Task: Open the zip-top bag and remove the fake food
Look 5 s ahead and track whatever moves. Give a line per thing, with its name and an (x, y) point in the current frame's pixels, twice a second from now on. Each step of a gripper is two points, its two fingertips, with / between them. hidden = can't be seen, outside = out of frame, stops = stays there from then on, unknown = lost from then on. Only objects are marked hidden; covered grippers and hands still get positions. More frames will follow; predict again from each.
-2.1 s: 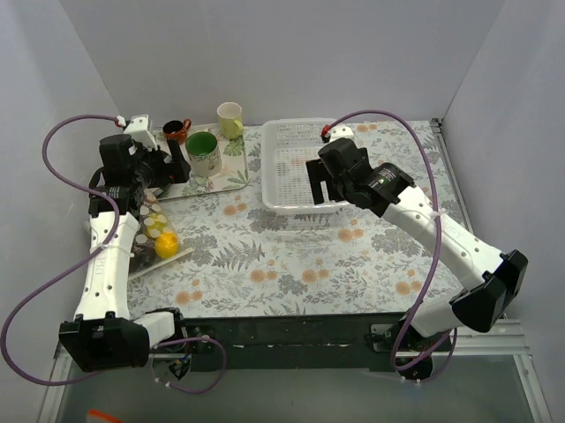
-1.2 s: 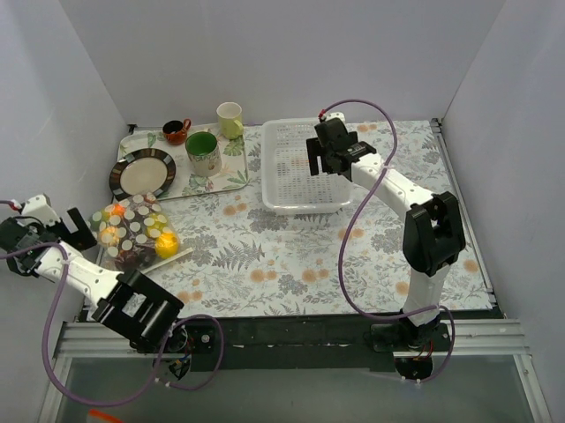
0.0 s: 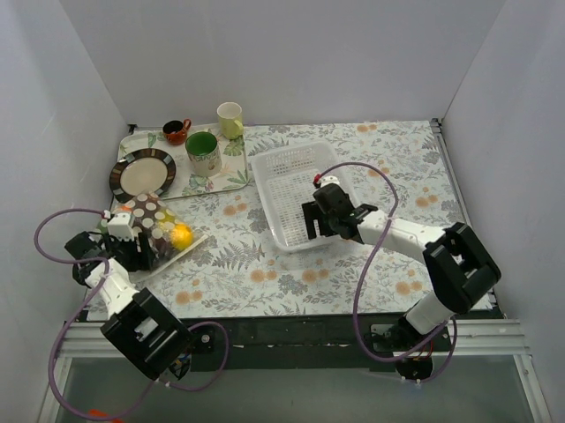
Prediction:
polka-dot zip-top bag of fake food: (155, 233) (183, 227) (198, 254) (188, 263) (187, 263) (189, 263) (189, 256) (189, 244) (205, 228) (218, 215) (225, 214)
white plastic basket: (306, 196) (314, 205) stops
purple fake vegetable: (160, 245) (186, 234) (208, 272) (202, 285) (201, 286) (200, 282) (200, 270) (202, 252) (210, 231) (220, 219) (224, 219)
robot's left gripper: (135, 254)/(154, 254) (172, 231)/(174, 231) (175, 203)/(177, 204) (183, 206)/(185, 207) (188, 230)/(190, 231) (193, 245)/(194, 246) (197, 240)/(199, 241) (184, 198)/(207, 207) (186, 184)/(209, 201) (190, 186)/(211, 209) (192, 216)/(206, 232)
robot's right gripper: (311, 229)/(337, 223) (324, 230)/(352, 225) (246, 236)/(264, 209) (226, 281)/(231, 250) (245, 305)/(247, 275) (229, 299)/(230, 270) (212, 285)/(213, 274) (228, 229)/(228, 229) (212, 203)/(212, 203) (218, 187)/(218, 187) (221, 198)/(221, 198)

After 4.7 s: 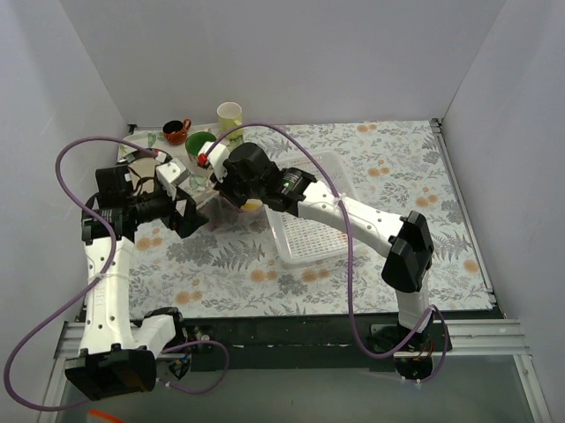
polka-dot zip-top bag of fake food: (224, 210) (225, 216) (226, 217) (225, 216) (222, 221) (221, 250) (222, 263) (221, 261) (220, 259) (220, 255) (222, 249)
purple fake vegetable: (226, 215) (224, 221) (223, 222) (221, 221) (218, 229) (221, 264) (223, 281) (222, 277) (221, 273) (221, 270) (221, 264)
robot's left gripper: (189, 196)/(209, 217) (193, 216)/(205, 231) (179, 198)/(199, 219) (185, 204)/(189, 209) (184, 190)/(186, 193) (187, 201)/(189, 205) (209, 221)/(211, 224) (224, 241)/(226, 243) (226, 239)/(227, 242) (225, 239)/(227, 242) (223, 235)/(225, 238)
robot's right gripper: (220, 193)/(220, 193) (222, 198)/(222, 198) (223, 199)/(223, 199) (222, 202)/(222, 202) (215, 205)/(219, 193) (207, 219)/(209, 204) (238, 303)/(238, 284) (223, 298)/(224, 276) (214, 300)/(218, 276) (214, 304)/(216, 282) (217, 259)/(217, 259)

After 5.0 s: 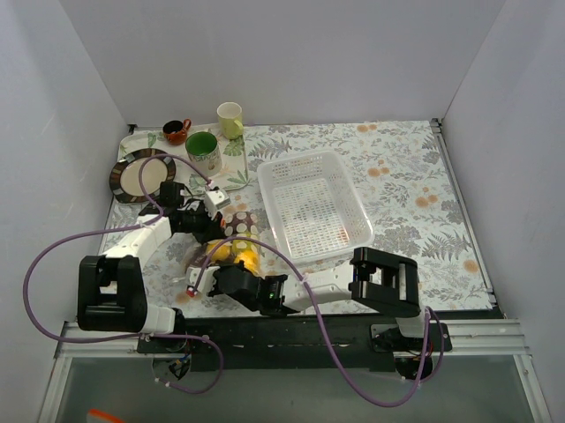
polka-dot zip-top bag of fake food: (222, 249) (225, 235) (226, 228) (226, 228) (226, 228) (224, 227) (219, 219) (231, 194) (223, 210) (222, 207) (227, 208)
purple fake vegetable: (221, 263) (228, 248) (231, 241) (231, 241) (231, 241) (229, 238) (223, 227) (233, 203) (226, 215) stops
robot's left gripper: (223, 235)/(225, 237) (191, 176)/(211, 194) (197, 200)/(214, 215) (205, 201)/(222, 214) (207, 204)/(224, 217) (209, 205)/(226, 219) (197, 174)/(218, 189) (151, 163)/(167, 175) (184, 211)/(199, 235) (181, 204)/(194, 228) (181, 197)/(191, 215)
robot's right gripper: (217, 259)/(217, 259) (228, 184)/(228, 184) (228, 241)/(231, 230) (241, 244)/(244, 230) (239, 260)/(244, 231) (235, 241)/(235, 241) (223, 206)/(223, 206) (237, 185)/(237, 185) (228, 192)/(228, 192) (227, 193)/(227, 193) (228, 197)/(228, 197)

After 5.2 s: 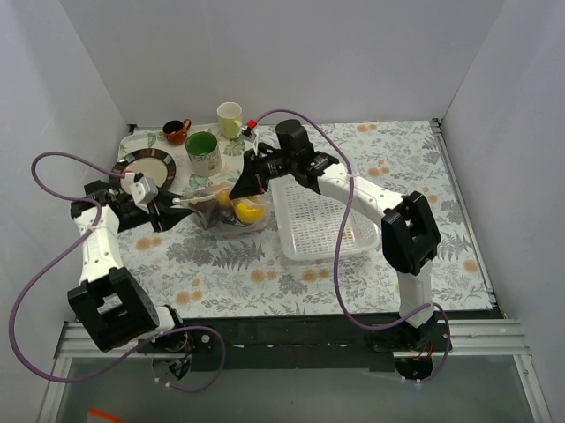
polka-dot zip-top bag of fake food: (229, 209) (222, 210) (215, 214) (227, 231) (228, 232) (228, 231) (230, 228) (231, 223) (231, 221) (233, 219) (236, 217)
purple fake vegetable: (229, 216) (225, 218) (214, 219) (227, 235) (227, 235) (227, 235) (229, 232) (230, 228) (230, 224) (234, 223) (238, 221)
robot's left gripper: (189, 199)/(193, 209) (191, 195)/(192, 197) (196, 190)/(196, 191) (218, 209)/(218, 210) (217, 210)/(218, 212) (217, 211)/(218, 212) (217, 207)/(218, 210) (215, 199)/(218, 210) (216, 192)/(218, 203) (214, 181)/(217, 196) (217, 188)/(217, 190)
robot's right gripper: (228, 196)/(228, 196) (229, 196)/(229, 196) (226, 182)/(231, 170) (205, 206)/(207, 186) (206, 208)/(206, 198) (205, 207)/(205, 206) (204, 204)/(204, 204) (209, 193)/(209, 193) (215, 179)/(215, 179) (214, 183)/(214, 183) (213, 185)/(213, 185)

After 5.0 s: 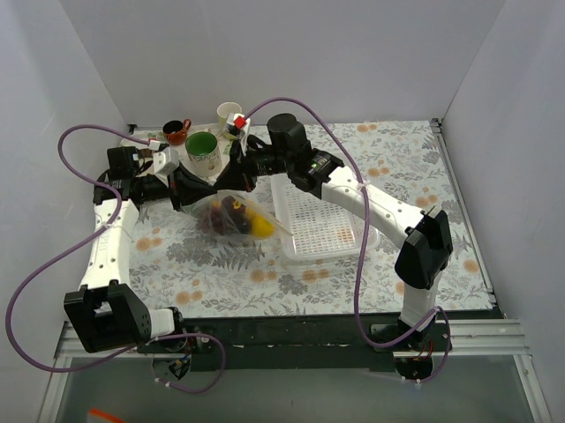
polka-dot zip-top bag of fake food: (236, 217) (236, 217) (236, 218) (236, 216) (225, 207) (213, 199) (204, 200) (214, 219) (213, 224) (211, 249) (210, 249)
purple fake vegetable: (238, 221) (238, 221) (238, 222) (237, 220) (229, 214) (217, 204) (210, 201) (220, 223) (221, 228) (233, 257) (233, 257)
robot's left gripper: (217, 188)/(217, 190) (217, 188)/(217, 189) (216, 188)/(217, 190) (217, 185)/(217, 186) (207, 172)/(207, 173) (190, 163)/(191, 164) (189, 173)/(189, 174) (200, 209)/(201, 210) (203, 219)/(203, 221) (185, 187)/(193, 202) (176, 220)/(186, 229)
robot's right gripper: (213, 185)/(213, 185) (212, 187)/(214, 181) (209, 183)/(209, 183) (221, 186)/(221, 186) (258, 206)/(258, 206) (266, 217)/(266, 217) (268, 222)/(278, 208) (247, 217)/(249, 214) (239, 226)/(240, 225) (243, 235)/(244, 234) (257, 257)/(258, 255)

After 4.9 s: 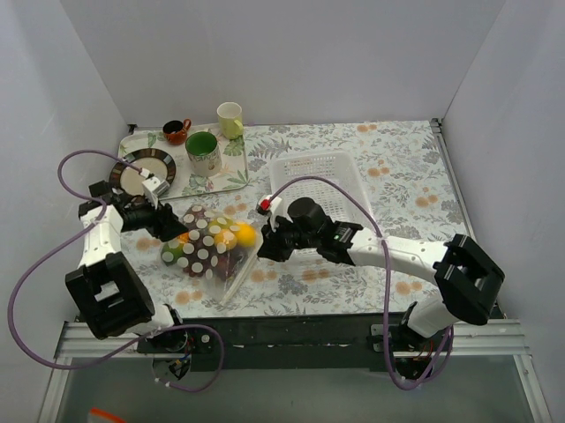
polka-dot zip-top bag of fake food: (211, 249) (207, 247) (205, 247) (204, 246) (205, 243) (204, 244) (204, 244) (204, 241) (214, 239) (220, 240) (219, 239)
purple fake vegetable: (233, 257) (230, 256) (229, 255) (228, 253) (227, 250) (227, 250) (227, 250) (235, 252) (282, 207) (293, 216) (294, 217)
robot's left gripper: (178, 219)/(188, 228) (170, 223)/(181, 230) (176, 227)/(185, 234) (175, 229)/(185, 236) (184, 229)/(194, 238) (168, 206)/(183, 216) (166, 239)/(182, 248) (167, 242)/(178, 249) (167, 241)/(178, 248) (178, 230)/(185, 236) (180, 233)/(181, 234)
robot's right gripper: (258, 253)/(259, 251) (251, 278)/(257, 267) (242, 268)/(248, 256) (241, 267)/(248, 255) (227, 253)/(237, 238) (236, 263)/(244, 250) (239, 266)/(247, 253) (242, 266)/(249, 253) (279, 227)/(291, 215) (304, 215)/(326, 201) (268, 251)/(285, 230)

